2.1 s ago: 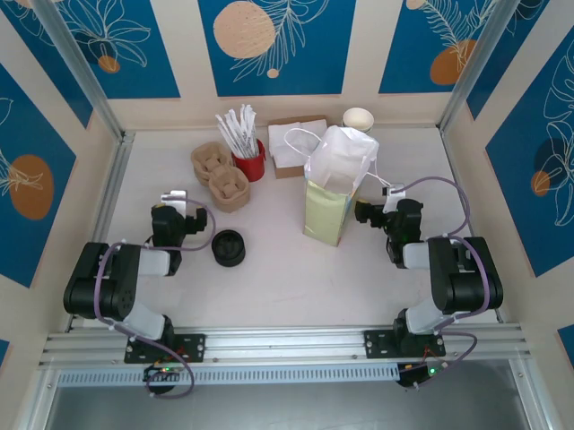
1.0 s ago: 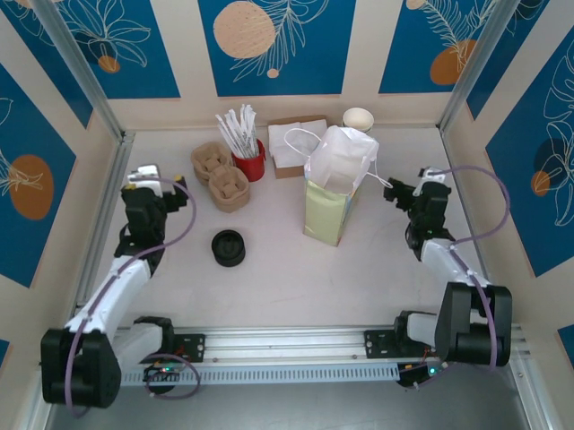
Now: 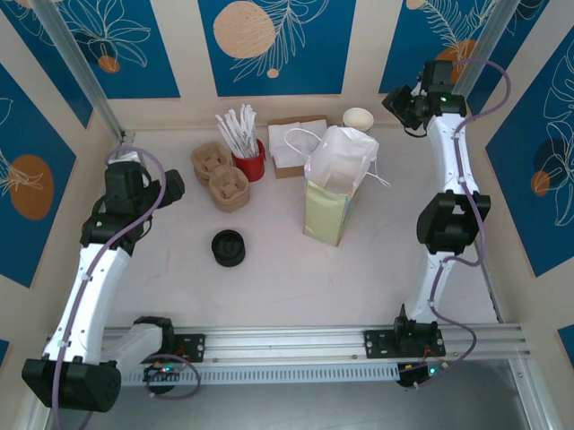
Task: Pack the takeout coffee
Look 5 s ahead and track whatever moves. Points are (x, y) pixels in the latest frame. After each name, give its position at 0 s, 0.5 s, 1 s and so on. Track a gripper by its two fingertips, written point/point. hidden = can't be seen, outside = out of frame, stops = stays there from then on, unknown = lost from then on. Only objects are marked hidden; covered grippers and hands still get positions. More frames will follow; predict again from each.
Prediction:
green paper cup: (357, 125) (357, 125) (357, 125) (357, 125) (356, 125) (356, 125) (356, 122) (361, 109) (375, 95) (370, 155) (366, 215)
robot's left gripper: (139, 192)/(173, 179) (138, 197)/(173, 184) (138, 198)/(173, 184) (139, 201)/(173, 188) (139, 203)/(173, 189) (138, 204)/(172, 190) (137, 206)/(171, 191) (135, 207)/(170, 193) (136, 209)/(171, 194) (149, 203)/(182, 190) (170, 215)/(201, 205)
robot's right gripper: (387, 103)/(396, 112) (378, 114)/(383, 119) (368, 116)/(373, 120) (367, 111)/(375, 116) (368, 115)/(379, 120) (370, 120)/(375, 122) (374, 117)/(374, 117) (377, 107)/(377, 107) (406, 77)/(407, 77) (435, 142)/(435, 142) (420, 221)/(420, 222)

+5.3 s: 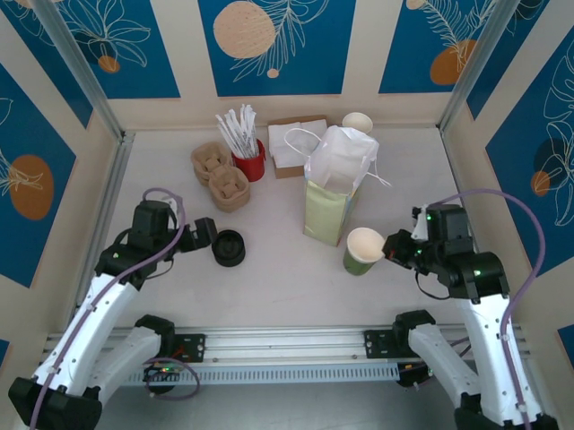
green paper cup: (363, 251) (322, 255) (281, 260) (273, 265) (271, 267) (275, 265) stops
black cup lid: (228, 245) (228, 245) (228, 245) (228, 245) (228, 245) (228, 245) (228, 245) (228, 245) (230, 240) (238, 238) (247, 238)
robot's left gripper: (180, 234)/(211, 227) (179, 247)/(209, 240) (185, 253)/(214, 245) (191, 256)/(215, 249) (198, 254)/(216, 250) (202, 248)/(221, 245) (209, 244)/(221, 243) (211, 241)/(219, 241) (215, 242)/(218, 242) (220, 231)/(223, 231) (231, 233)/(235, 234)
robot's right gripper: (387, 244)/(387, 245) (337, 258)/(338, 258) (300, 250)/(301, 250) (290, 254)/(291, 254) (288, 255)/(289, 255) (285, 254)/(297, 253) (290, 247)/(302, 247) (292, 247)/(304, 247) (294, 247)/(306, 247) (287, 235)/(299, 235) (271, 231)/(289, 231)

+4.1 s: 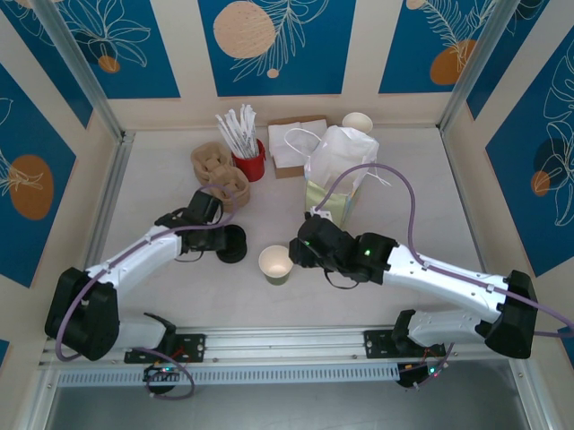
black cup lid: (231, 239) (239, 238) (248, 237) (256, 233) (263, 231) (275, 231) (298, 242) (321, 252) (325, 256) (326, 255) (324, 251)
robot's left gripper: (215, 240)/(219, 240) (223, 229)/(227, 229) (233, 234)/(237, 235) (241, 228)/(245, 229) (245, 228)/(249, 229) (237, 216)/(257, 226) (270, 223)/(279, 252) (304, 247)/(302, 274) (310, 248)/(308, 269) (311, 258)/(310, 263) (312, 256)/(311, 259)
robot's right gripper: (295, 247)/(307, 246) (282, 231)/(297, 231) (269, 233)/(287, 231) (265, 234)/(281, 233) (271, 230)/(277, 230) (288, 226)/(291, 227) (322, 240)/(325, 241) (335, 254)/(337, 256) (333, 258)/(335, 259) (334, 258)/(336, 259) (329, 249)/(339, 255)

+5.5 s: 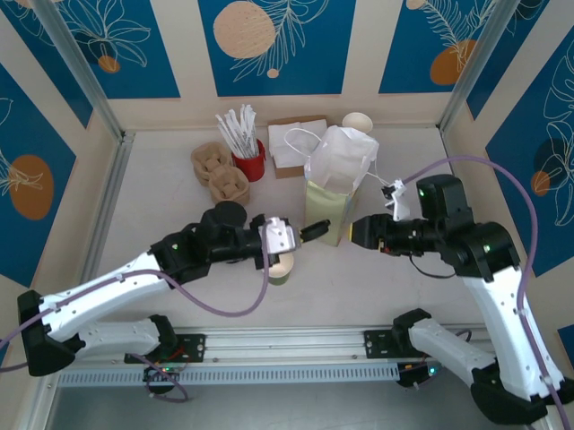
black cup lid: (313, 231) (278, 224) (268, 241) (270, 250) (271, 255) stops
robot's left gripper: (299, 236)/(300, 238) (266, 225)/(268, 227) (255, 240)/(256, 240) (259, 249)/(259, 249) (260, 252)/(260, 252) (259, 253)/(263, 252) (258, 257)/(264, 255) (257, 258)/(265, 256) (256, 258)/(265, 256) (256, 260)/(268, 258) (259, 260)/(274, 259)
robot's right gripper: (348, 233)/(360, 236) (334, 245)/(344, 249) (314, 260)/(325, 262) (306, 262)/(317, 266) (301, 259)/(311, 263) (299, 260)/(309, 264) (297, 262)/(307, 266) stops

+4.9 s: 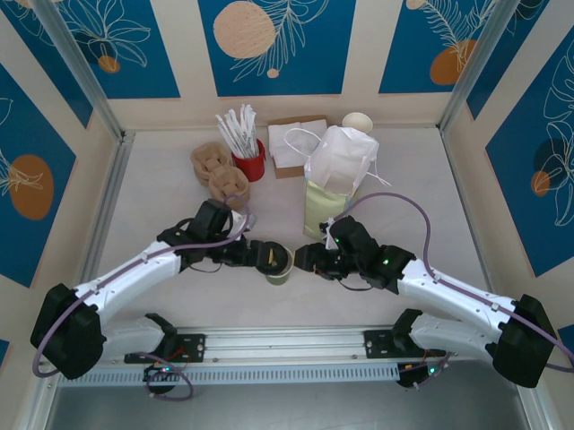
robot's left gripper: (257, 260)/(272, 259) (260, 261)/(277, 262) (263, 262)/(282, 265) (258, 261)/(280, 265) (255, 258)/(278, 263) (258, 259)/(278, 264) (261, 259)/(281, 265) (261, 261)/(283, 267) (259, 258)/(282, 264) (258, 255)/(278, 259) (260, 258)/(275, 261)

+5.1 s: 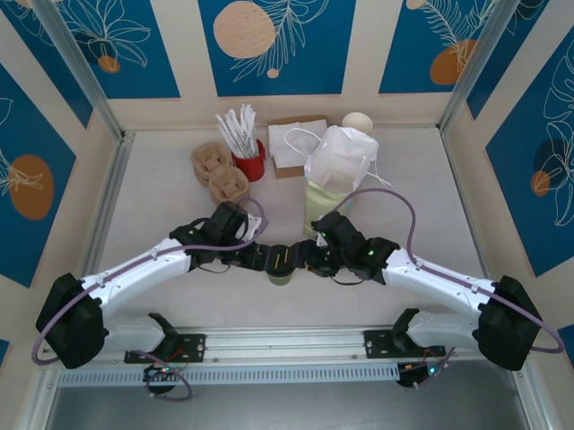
robot's left gripper: (260, 258)/(275, 261) (261, 259)/(276, 262) (262, 260)/(276, 263) (263, 262)/(275, 264) (263, 263)/(275, 265) (263, 263)/(275, 265) (257, 261)/(273, 263) (254, 246)/(272, 249) (219, 204)/(240, 201) (194, 189)/(211, 179) (204, 190)/(216, 181)
robot's right gripper: (288, 259)/(301, 264) (287, 262)/(300, 266) (288, 262)/(301, 266) (288, 262)/(301, 266) (288, 263)/(301, 267) (289, 263)/(302, 267) (286, 258)/(300, 262) (287, 253)/(301, 257) (299, 230)/(312, 232) (330, 188)/(342, 193) (334, 180)/(345, 186)

